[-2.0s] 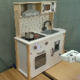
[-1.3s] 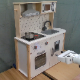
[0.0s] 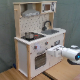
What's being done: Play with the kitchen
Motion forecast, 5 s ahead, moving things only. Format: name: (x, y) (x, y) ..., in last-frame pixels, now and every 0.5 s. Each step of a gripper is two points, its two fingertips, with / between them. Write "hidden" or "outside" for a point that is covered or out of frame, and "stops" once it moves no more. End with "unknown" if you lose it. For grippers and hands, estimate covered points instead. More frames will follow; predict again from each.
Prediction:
gripper: (46, 48)/(51, 46) (43, 47)/(48, 45) (40, 48)/(45, 46) (37, 49)/(41, 46) (34, 49)/(38, 47) (31, 49)/(37, 47) (32, 48)/(37, 47) (35, 47)/(35, 47) stops

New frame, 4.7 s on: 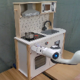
gripper: (35, 47)/(35, 47) (35, 47)/(35, 47) (35, 47)/(35, 47) (35, 47)/(35, 47) (35, 47)/(35, 47) (34, 45)/(37, 50) (36, 46)/(39, 50) (38, 48)/(42, 52) (41, 49)/(44, 52) (42, 48)/(46, 50) (44, 45)/(48, 46)

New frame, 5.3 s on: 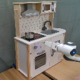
gripper: (44, 42)/(48, 44) (45, 40)/(49, 41) (45, 37)/(50, 37) (46, 33)/(51, 33) (49, 29)/(54, 28) (52, 25)/(57, 24) (54, 21)/(59, 20) (54, 20)/(58, 19) (53, 18)/(57, 17) (52, 16)/(57, 15) (51, 14)/(55, 13)

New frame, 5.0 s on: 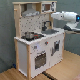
white toy microwave door: (48, 7) (48, 7) (48, 7) (48, 7) (48, 7) (48, 7) (48, 7) (49, 7) (49, 8) (50, 8) (51, 8)
gripper: (51, 14)/(55, 13) (49, 12)/(54, 12) (48, 12)/(53, 12) (46, 11)/(51, 11) (44, 10)/(49, 10) (43, 10)/(48, 10) (43, 10)/(47, 10) (45, 10)/(45, 10) (46, 10)/(46, 10) (48, 10)/(48, 10) (50, 10)/(50, 10)

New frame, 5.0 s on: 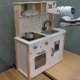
gripper: (50, 10)/(50, 10) (51, 10)/(51, 10) (52, 7)/(52, 7) (50, 6)/(53, 5) (49, 3)/(52, 3) (47, 1)/(50, 2) (45, 0)/(49, 1) (44, 0)/(47, 2) (44, 1)/(47, 3) (44, 1)/(46, 3) (43, 1)/(46, 4)

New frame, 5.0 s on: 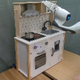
gripper: (43, 1)/(46, 4) (43, 2)/(45, 6) (43, 3)/(45, 7) (44, 3)/(45, 8) (45, 3)/(46, 9) (46, 2)/(47, 9) (47, 2)/(47, 9) (46, 2)/(46, 10) (45, 3)/(45, 11) (45, 4)/(44, 11) (45, 4)/(44, 11)

